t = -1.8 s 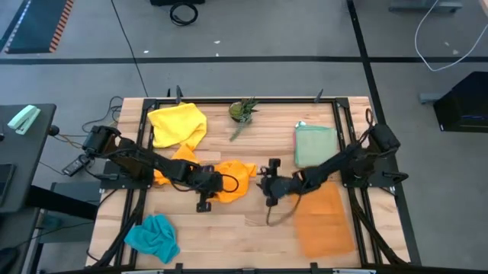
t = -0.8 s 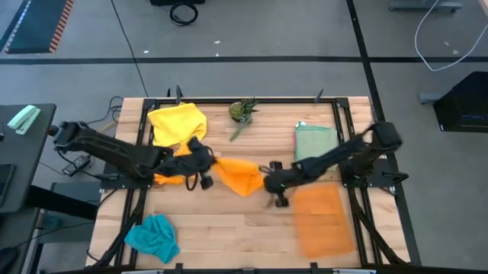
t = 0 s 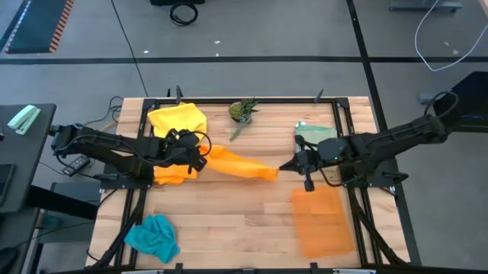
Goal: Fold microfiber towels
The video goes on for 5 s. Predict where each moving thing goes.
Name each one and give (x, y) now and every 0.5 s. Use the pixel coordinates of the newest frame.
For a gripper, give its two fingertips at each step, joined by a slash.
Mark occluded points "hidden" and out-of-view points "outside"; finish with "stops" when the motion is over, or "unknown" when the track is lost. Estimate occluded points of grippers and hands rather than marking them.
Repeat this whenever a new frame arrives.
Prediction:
orange microfiber towel: (238, 164) (240, 163) (241, 158) (242, 156) (242, 156) (242, 157) (243, 157) (245, 164) (243, 176) (233, 184) (236, 176)
robot's left gripper: (196, 143)/(200, 147) (222, 157)/(225, 169) (246, 179)/(247, 189) (239, 162)/(239, 170) (239, 163)/(239, 164) (225, 175)/(225, 179) (225, 169)/(224, 176) (231, 168)/(231, 169) (220, 196)/(220, 196) (209, 170)/(209, 172) (219, 157)/(220, 164)
robot's right gripper: (279, 168)/(279, 168) (276, 149)/(276, 149) (275, 135)/(275, 135) (276, 138)/(276, 138) (278, 139)/(278, 139) (280, 139)/(280, 139) (280, 139)/(280, 139) (281, 140)/(281, 140) (280, 162)/(280, 162) (271, 154)/(271, 154) (278, 141)/(278, 141)

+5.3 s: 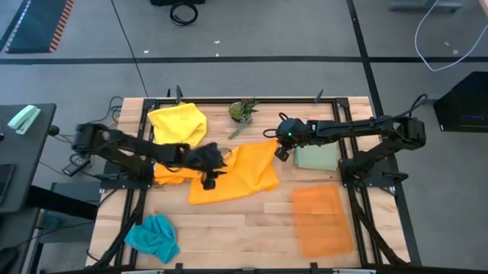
orange microfiber towel: (236, 174) (236, 174) (236, 174) (233, 183) (223, 210) (239, 197) (237, 193) stops
robot's left gripper: (227, 166)/(227, 173) (229, 162)/(229, 171) (229, 161)/(229, 161) (217, 174)/(217, 174) (212, 200)/(212, 201) (210, 170)/(210, 170) (211, 161)/(214, 167) (223, 168)/(222, 176) (221, 169)/(219, 174) (221, 171)/(220, 176) (219, 172)/(219, 172)
robot's right gripper: (278, 141)/(278, 141) (278, 142)/(278, 142) (281, 143)/(281, 143) (279, 163)/(279, 163) (274, 189)/(274, 189) (268, 158)/(268, 158) stops

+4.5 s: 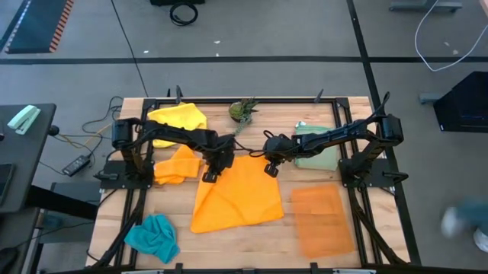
robot's left gripper: (221, 171)/(220, 176) (219, 172)/(219, 172) (208, 176)/(208, 176) (216, 175)/(216, 175) (212, 163)/(212, 163) (209, 165)/(209, 165) (203, 168)/(203, 168) (206, 156)/(206, 162) (256, 150)/(255, 158) (269, 139)/(268, 146) (267, 146)/(268, 152)
robot's right gripper: (266, 158)/(266, 158) (266, 156)/(266, 156) (272, 153)/(272, 153) (270, 146)/(270, 146) (265, 140)/(269, 132) (249, 205)/(249, 193) (264, 198)/(265, 191) (282, 181)/(285, 176) (283, 188)/(287, 183) (287, 195)/(290, 189) (287, 195)/(290, 189)

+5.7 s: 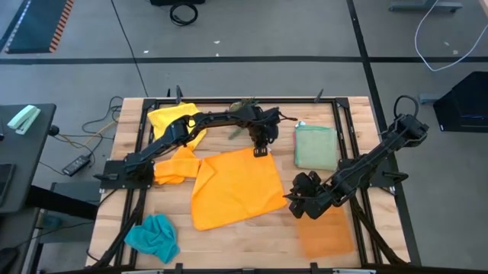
orange microfiber towel: (238, 187) (238, 187) (233, 184) (233, 184) (233, 184) (235, 178) (238, 186) (241, 210) (248, 225) (246, 188) (246, 198)
robot's left gripper: (262, 149)/(262, 149) (256, 146)/(256, 146) (250, 134)/(250, 134) (245, 139)/(245, 139) (246, 138)/(246, 138) (247, 131)/(247, 131) (224, 154)/(224, 154) (192, 220)/(192, 220) (222, 181)/(222, 181) (216, 166)/(216, 166) (211, 195)/(211, 196)
robot's right gripper: (287, 196)/(291, 191) (283, 187)/(287, 183) (281, 184)/(286, 179) (280, 186)/(285, 182) (282, 188)/(283, 187) (273, 176)/(273, 176) (270, 171)/(270, 171) (288, 221)/(288, 221) (270, 174)/(270, 174) (279, 155)/(279, 155) (281, 193)/(281, 193)

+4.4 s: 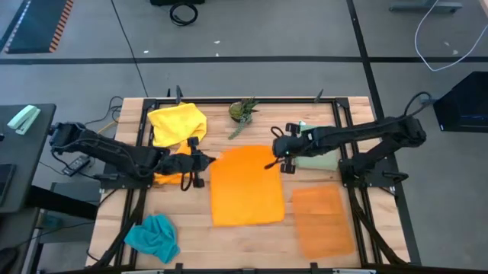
orange microfiber towel: (246, 186) (246, 196) (247, 198) (247, 198) (248, 199) (249, 200) stops
robot's left gripper: (216, 161)/(216, 161) (211, 191)/(211, 191) (217, 204)/(217, 204) (214, 210)/(214, 211) (214, 211)/(213, 215) (219, 200)/(218, 204) (216, 214)/(214, 218) (218, 216)/(213, 226) (217, 215)/(213, 223) (216, 217)/(214, 220) (220, 212)/(220, 213)
robot's right gripper: (279, 150)/(279, 150) (279, 188)/(279, 188) (284, 200)/(284, 200) (284, 206)/(284, 206) (285, 210)/(285, 210) (285, 217)/(285, 217) (284, 221)/(284, 220) (282, 218)/(282, 217) stops

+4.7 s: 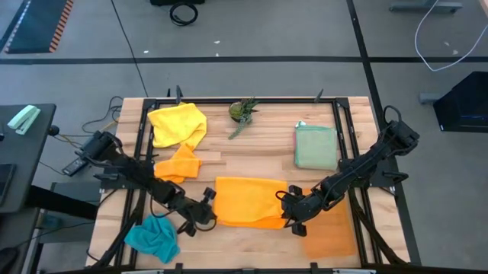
translucent orange board: (326, 221) (326, 221) (326, 221) (326, 221) (319, 201) (311, 180) (313, 191) (317, 209) (319, 212) (322, 217) (326, 220)
robot's left gripper: (217, 217)/(217, 218) (218, 214)/(217, 214) (217, 213)/(216, 216) (218, 211)/(217, 214) (222, 200)/(221, 201) (222, 199)/(222, 199) (222, 199)/(222, 200) (221, 200)/(221, 201) stops
robot's right gripper: (282, 217)/(282, 217) (284, 218)/(284, 217) (286, 222)/(286, 219) (283, 220)/(283, 212) (278, 212)/(278, 212) (282, 196)/(282, 196) (320, 201)/(320, 201) (306, 222)/(306, 222) (341, 227)/(341, 227) (320, 248)/(320, 248) (285, 215)/(285, 215)

